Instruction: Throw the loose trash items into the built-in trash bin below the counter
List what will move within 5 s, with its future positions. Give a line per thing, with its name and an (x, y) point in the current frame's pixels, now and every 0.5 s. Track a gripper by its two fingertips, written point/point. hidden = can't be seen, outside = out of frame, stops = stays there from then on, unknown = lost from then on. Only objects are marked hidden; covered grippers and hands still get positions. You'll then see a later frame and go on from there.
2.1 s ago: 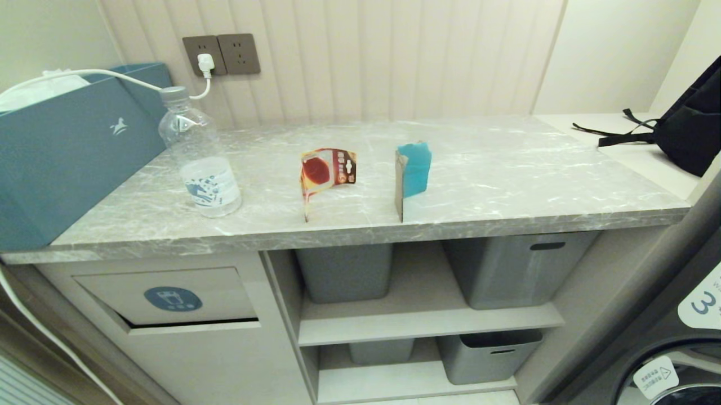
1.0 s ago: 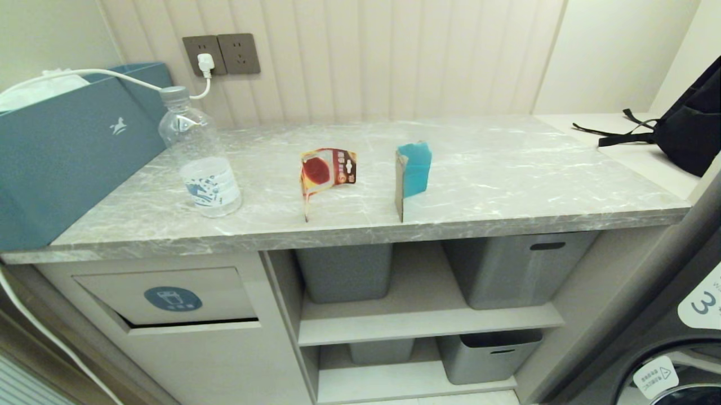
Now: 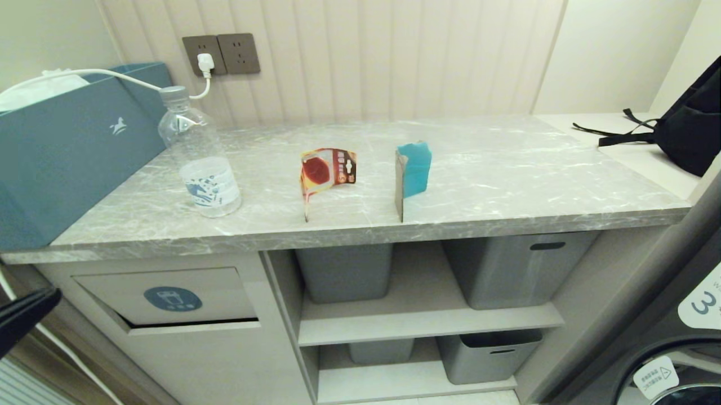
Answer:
robot's left gripper: (76, 295)/(78, 296) (105, 227)/(107, 228) (133, 204)/(134, 204) (142, 187)/(143, 188) (163, 173)/(164, 173) (193, 159)/(194, 159) (206, 149)/(207, 149) (207, 146)/(208, 146) (205, 146)/(206, 146) (203, 144)/(204, 144) (198, 145)/(200, 146)

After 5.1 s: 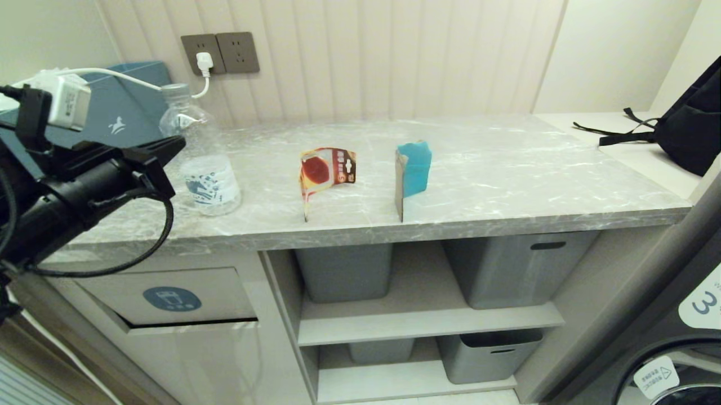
clear plastic bottle: (199, 155) (199, 155) (199, 155) (199, 155) (199, 155) (199, 155) (199, 155) (199, 155) (199, 155) (198, 152) (129, 174)
robot's left gripper: (195, 146)/(197, 147) (167, 168)/(168, 168) (161, 168)/(162, 168) (128, 184)/(140, 188) (106, 184)/(158, 200) (154, 172)/(208, 183) (180, 166)/(232, 176) (189, 156)/(241, 166) (200, 151)/(243, 160) (210, 154)/(236, 158) (187, 153)/(215, 160)

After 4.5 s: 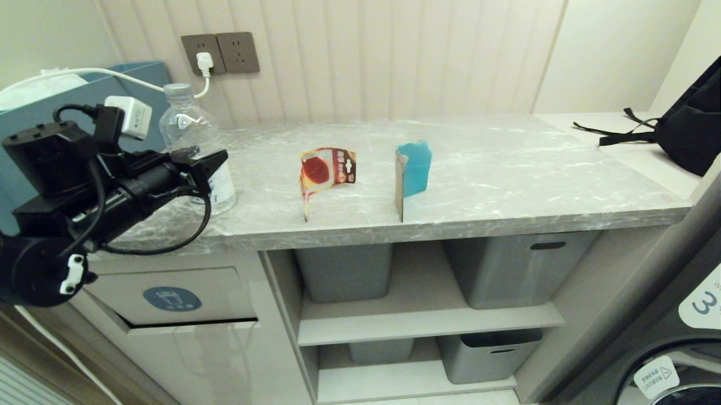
clear plastic bottle: (198, 152) (124, 176) (50, 199) (22, 333) (22, 383) hidden hidden hidden hidden hidden hidden
trash bin flap with blue sticker: (171, 296) (171, 296) (171, 296) (171, 296) (171, 296) (171, 296) (171, 296) (171, 296) (171, 296) (160, 280) (140, 252)
robot's left gripper: (210, 154)/(236, 159) (182, 153)/(211, 160) (78, 178)/(117, 189) (15, 303)/(60, 315) outside outside outside stops

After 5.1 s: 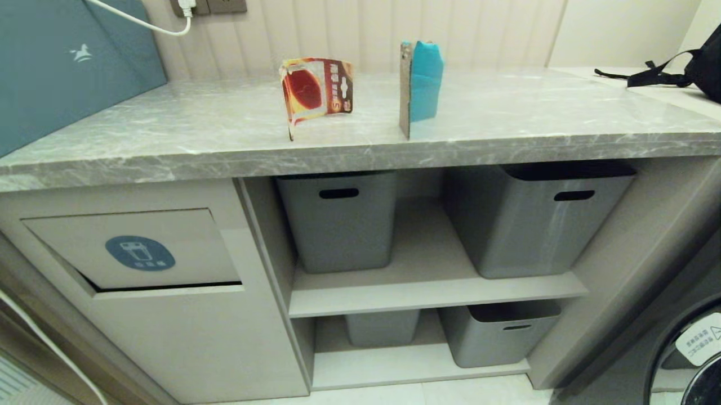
clear plastic bottle: hidden hidden hidden hidden hidden hidden (92, 276) (91, 274) (90, 273) (114, 263) (137, 252)
trash bin flap with blue sticker: (137, 249) (133, 241) (133, 241) (133, 241) (133, 241) (133, 241) (133, 241) (133, 241) (133, 241) (129, 233) (125, 225)
robot's left gripper: outside outside outside outside (72, 382)/(96, 371) (112, 294)/(113, 265) (125, 286)/(120, 255) (104, 300)/(98, 269) (114, 285)/(110, 257) (150, 271)/(146, 246) (161, 258)/(156, 235)

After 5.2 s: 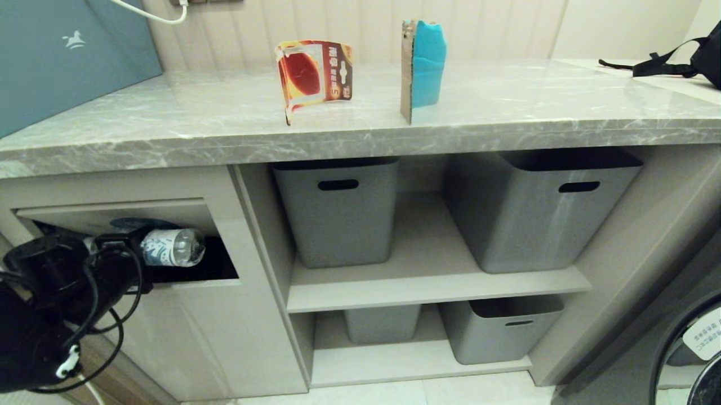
clear plastic bottle: (146, 247) (165, 250) (172, 240) (169, 241) (169, 245) hidden hidden hidden hidden hidden hidden
trash bin flap with blue sticker: (124, 222) (122, 219) (119, 215) (119, 215) (119, 217) (118, 214) (117, 212) (124, 224) (131, 239) stops
robot's left gripper: (167, 255)/(162, 232) (185, 258)/(181, 236) (191, 249)/(188, 227) (186, 251)/(183, 229) (185, 258)/(182, 231) (185, 261)/(182, 223) (174, 263)/(170, 220) (157, 288)/(152, 240) (141, 284)/(140, 275) (105, 315)/(106, 314) (107, 334)/(108, 334)

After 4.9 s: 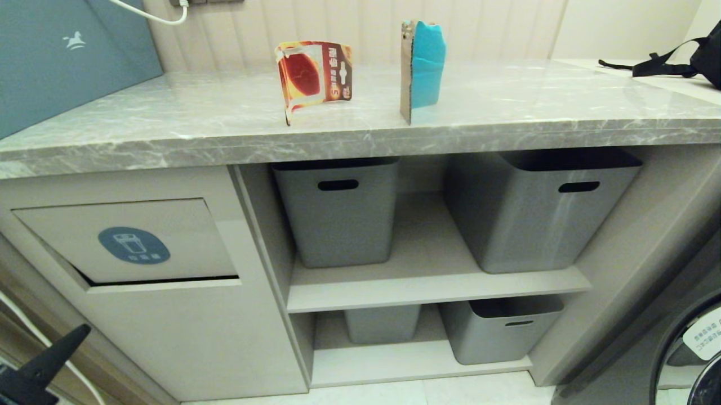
trash bin flap with blue sticker: (132, 241) (132, 241) (132, 241) (132, 241) (132, 241) (133, 242) (102, 278) (56, 327) (40, 344) stops
robot's left gripper: (99, 333)/(100, 333) (115, 367)/(117, 368) outside outside outside outside outside outside outside outside outside

